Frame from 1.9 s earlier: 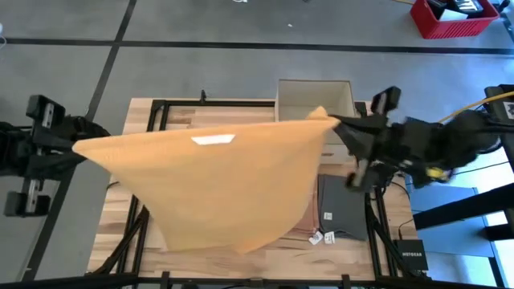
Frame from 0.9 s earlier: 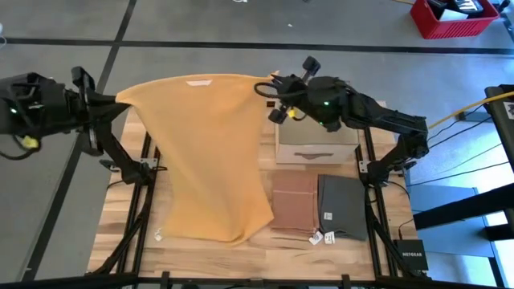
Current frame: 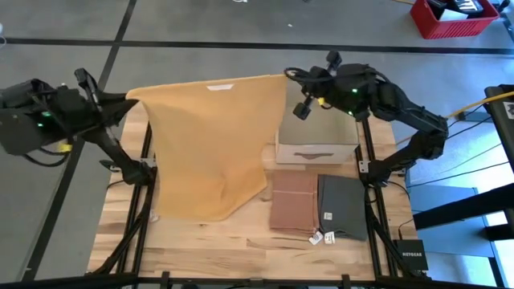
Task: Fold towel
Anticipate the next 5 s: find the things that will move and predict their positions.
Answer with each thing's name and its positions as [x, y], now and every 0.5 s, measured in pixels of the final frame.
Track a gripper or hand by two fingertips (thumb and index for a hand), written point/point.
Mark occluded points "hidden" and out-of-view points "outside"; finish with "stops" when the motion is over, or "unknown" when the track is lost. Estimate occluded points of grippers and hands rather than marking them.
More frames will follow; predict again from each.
orange towel: [210, 144] [211, 156] [211, 164] [211, 163] [212, 162] [212, 167] stops
robot's left gripper: [140, 97]/[141, 99] [166, 110]/[166, 111] [179, 128]/[179, 129] [170, 107]/[171, 107] [168, 110]/[174, 115] [190, 176]/[193, 185] [198, 210]/[199, 219] [204, 208]/[206, 216] stops
robot's right gripper: [291, 73]/[291, 73] [271, 90]/[272, 89] [264, 109]/[265, 109] [255, 97]/[255, 96] [254, 95]/[260, 87] [258, 184]/[257, 169] [258, 204]/[256, 191] [255, 199]/[253, 187] [233, 171]/[236, 159] [256, 201]/[256, 190] [248, 194]/[248, 184]

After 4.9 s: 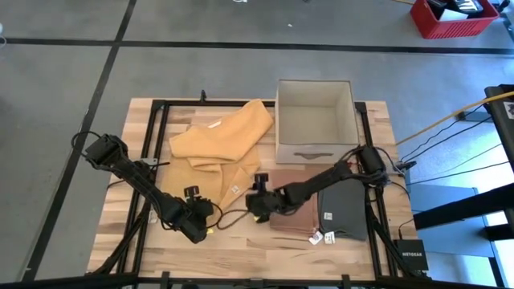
orange towel: [210, 167] [211, 168] [212, 169] [216, 175] [221, 186] [219, 190] [217, 206] [220, 215] stops
robot's left gripper: [206, 205]/[208, 214] [206, 205]/[208, 214] [204, 206]/[206, 215] [192, 222]/[193, 231] [170, 235]/[169, 245] [167, 233]/[167, 236] [165, 267]/[165, 267] [164, 265]/[164, 271] [207, 214]/[208, 223] [219, 169]/[221, 177] [213, 161]/[215, 167]
robot's right gripper: [249, 200]/[249, 189] [244, 189]/[243, 180] [251, 191]/[251, 191] [263, 224]/[263, 224] [265, 224]/[265, 224] [264, 224]/[264, 224] [271, 251]/[271, 251] [274, 265]/[275, 261] [247, 236]/[249, 225] [244, 232]/[246, 222] [242, 239]/[242, 229]

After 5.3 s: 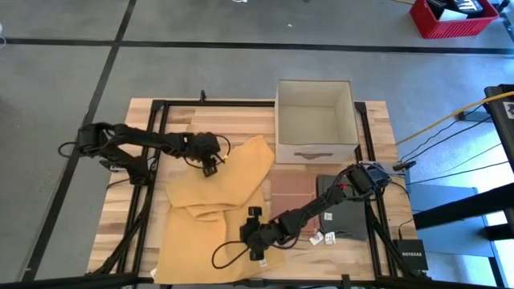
orange towel: [219, 218] [218, 214] [216, 209] [214, 204] [214, 203] [214, 203] [214, 200] [213, 197] [211, 193] stops
robot's left gripper: [214, 154]/[216, 161] [202, 116]/[207, 122] [190, 155]/[194, 161] [182, 131]/[188, 136] [192, 126]/[196, 131] [210, 132]/[214, 136] [207, 127]/[212, 132] [197, 141]/[202, 146] [192, 136]/[197, 141] [193, 136]/[198, 141] [205, 147]/[208, 154]
robot's right gripper: [242, 237]/[242, 227] [242, 236]/[242, 226] [243, 236]/[243, 226] [243, 236]/[243, 226] [243, 236]/[243, 226] [243, 236]/[243, 226] [243, 236]/[243, 226] [244, 235]/[244, 225] [247, 209]/[249, 201] [254, 223]/[256, 214] [253, 224]/[253, 214]

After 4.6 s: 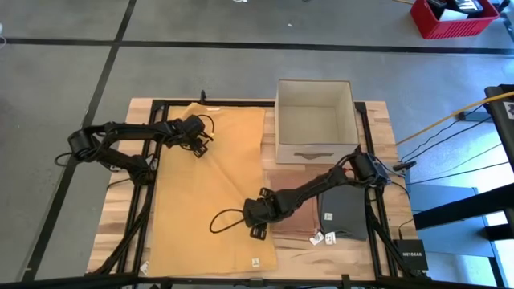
orange towel: [210, 193] [211, 193] [211, 193] [211, 193] [211, 193] [211, 193] [211, 193] [211, 193] [212, 194] [214, 202] [217, 209]
passer-by's right hand: outside outside outside outside outside [16, 14]/[12, 18] [115, 22]/[110, 28] [252, 13]/[246, 20] [306, 28]/[299, 32] [382, 21]/[374, 25] [459, 15]/[449, 18]
robot's left gripper: [194, 136]/[199, 141] [205, 160]/[207, 167] [189, 210]/[189, 218] [198, 218]/[197, 227] [196, 222]/[192, 235] [158, 258]/[156, 271] [154, 269]/[153, 281] [156, 267]/[155, 274] [157, 266]/[157, 270] [162, 260]/[162, 261] [155, 283]/[155, 283]
robot's right gripper: [253, 220]/[255, 212] [252, 228]/[252, 218] [253, 240]/[252, 230] [249, 235]/[248, 225] [248, 241]/[246, 231] [260, 259]/[259, 248] [264, 267]/[264, 256] [268, 273]/[267, 262] [269, 263]/[269, 258] [269, 249]/[269, 249] [281, 280]/[281, 280]

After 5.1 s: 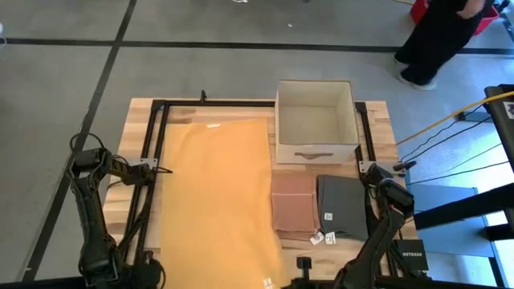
orange towel: [218, 210] [216, 207] [214, 184] [214, 176] [214, 171] [214, 166] [214, 163] [214, 163] [214, 162] [214, 162] [217, 175]
passer-by's right hand: [474, 14]/[464, 17] [500, 16]/[492, 18] outside outside outside outside outside outside outside outside outside
robot's left gripper: outside [159, 283]/[159, 283] [173, 215]/[173, 215] [176, 185]/[176, 185] [177, 154]/[177, 154] [164, 133]/[164, 133] [162, 131]/[162, 131] [158, 128]/[162, 131] [184, 157]/[187, 164] [180, 190]/[183, 196] [171, 203]/[174, 209]
robot's right gripper: [281, 287]/[281, 287] [270, 272]/[270, 272] [263, 188]/[263, 188] [256, 156]/[256, 156] [257, 133]/[257, 133] [258, 125]/[258, 125] [263, 119]/[263, 119] [262, 120]/[263, 114] [247, 165]/[247, 153] [254, 195]/[254, 183] [255, 222]/[255, 210]

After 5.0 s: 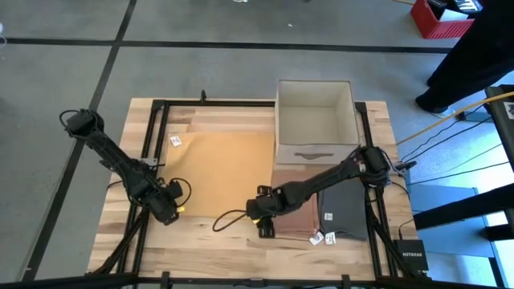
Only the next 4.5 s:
orange towel: [217, 175] [217, 175] [216, 183] [216, 191] [215, 197] stops
robot's left gripper: [171, 203]/[174, 209] [172, 202]/[174, 209] [175, 210]/[176, 217] [181, 213]/[182, 220] [184, 214]/[184, 222] [179, 158]/[183, 164] [178, 154]/[183, 160] [185, 153]/[190, 159] [188, 155]/[192, 160] [188, 175]/[191, 181]
robot's right gripper: [255, 222]/[255, 210] [267, 215]/[268, 204] [258, 219]/[257, 206] [257, 226]/[256, 214] [255, 223]/[252, 210] [247, 160]/[247, 149] [254, 158]/[254, 147] [250, 157]/[250, 157] [254, 183]/[254, 183] [254, 179]/[254, 179]

